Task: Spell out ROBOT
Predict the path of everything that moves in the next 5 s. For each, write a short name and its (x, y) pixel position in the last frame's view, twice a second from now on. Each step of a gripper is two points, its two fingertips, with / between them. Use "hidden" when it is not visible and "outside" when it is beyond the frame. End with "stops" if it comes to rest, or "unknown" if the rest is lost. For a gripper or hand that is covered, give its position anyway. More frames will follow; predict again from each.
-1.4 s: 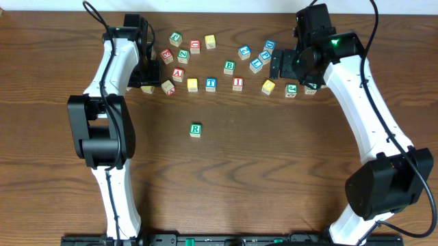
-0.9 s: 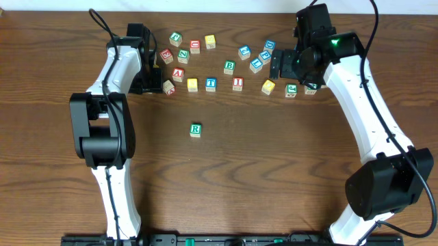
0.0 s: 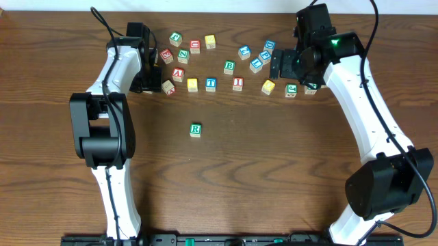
robot's left gripper: (142, 88)/(157, 89) (143, 86)/(156, 88) (144, 85)/(155, 87) (144, 87)/(155, 88) (145, 88)/(154, 89) (142, 88)/(157, 89) (144, 88)/(155, 88) (143, 82)/(152, 82) (142, 76)/(150, 76) (140, 74)/(152, 75) (139, 74)/(153, 72)

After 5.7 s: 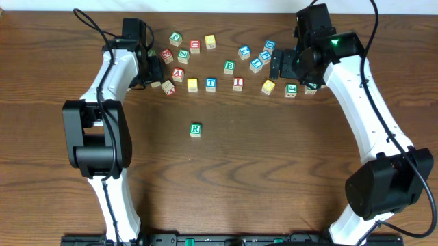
yellow O block: (155, 81) (155, 81) (154, 81) (153, 81) (152, 81) (151, 81) (151, 81) hidden (174, 91) (194, 111) (209, 120)
robot's left gripper: (138, 80)/(158, 76) (139, 81)/(158, 77) (141, 81)/(157, 78) (142, 82)/(156, 79) (142, 81)/(155, 78) (144, 83)/(155, 80) (145, 83)/(154, 81) (140, 75)/(149, 73) (171, 91)/(181, 91) (193, 116)/(202, 116) (204, 119)/(213, 120)

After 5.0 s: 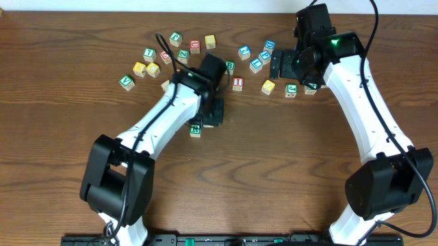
yellow O block: (209, 120) (210, 130) (208, 129) (205, 129) stops
robot's left gripper: (204, 119)/(213, 120) (205, 131)/(214, 132) (205, 129)/(213, 130) (200, 128)/(208, 129) (198, 128)/(210, 129) (198, 127)/(212, 128) (200, 103)/(214, 104) (169, 52)/(185, 51) (147, 49)/(163, 46) (146, 55)/(162, 52) (134, 56)/(150, 53)
robot's right gripper: (272, 69)/(306, 74) (272, 69)/(306, 74) (272, 69)/(306, 74) (272, 69)/(306, 74) (272, 69)/(306, 74) (272, 69)/(306, 74) (272, 69)/(306, 74) (272, 69)/(306, 74) (272, 69)/(306, 74) (272, 69)/(306, 74) (261, 49)/(293, 54)

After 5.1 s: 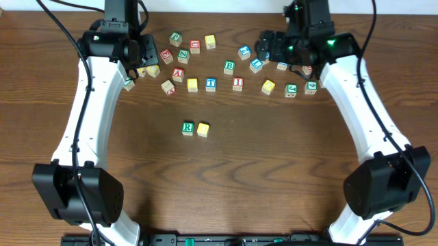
green B block: (229, 67) (229, 67) (229, 67) (229, 67) (229, 67) hidden hidden hidden hidden (235, 95) (228, 126)
robot's left gripper: (134, 56)/(149, 53) (102, 63)/(118, 58) (96, 69)/(112, 64) (96, 70)/(112, 65) (97, 71)/(113, 66) (97, 71)/(113, 66) (97, 71)/(113, 66) (97, 71)/(113, 66) (97, 71)/(113, 65) (97, 69)/(112, 64) (96, 66)/(112, 61)
robot's right gripper: (256, 46)/(287, 51) (229, 37)/(256, 40) (218, 53)/(242, 56) (220, 59)/(235, 61) (224, 60)/(234, 62) (225, 64)/(234, 66) (225, 65)/(234, 67) (226, 66)/(234, 67) (230, 66)/(235, 66) (234, 77)/(240, 78) (225, 126)/(230, 125)

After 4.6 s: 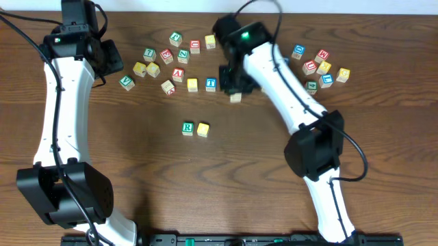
green B block: (235, 95) (226, 128) (220, 131) stops
robot's right gripper: (232, 93)/(237, 93) (221, 126)/(226, 125) (216, 130)/(221, 129) (213, 134)/(225, 131) (218, 108)/(233, 106) (253, 76)/(270, 80) (253, 82)/(270, 86) (256, 83)/(273, 87) (259, 85)/(271, 88) (262, 83)/(273, 86) (265, 83)/(271, 85)

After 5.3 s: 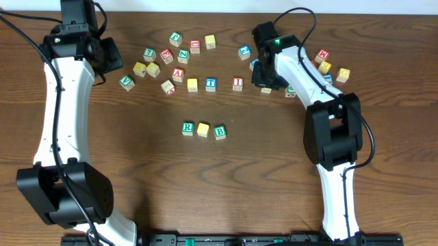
yellow O block: (266, 86) (254, 109) (242, 125) (235, 133) stops
robot's right gripper: (265, 84)/(269, 85) (257, 106)/(262, 106) (237, 126)/(242, 125) (230, 132)/(240, 129) (231, 131)/(240, 129) (231, 129)/(240, 127) (231, 129)/(241, 126) (229, 130)/(241, 126) stops

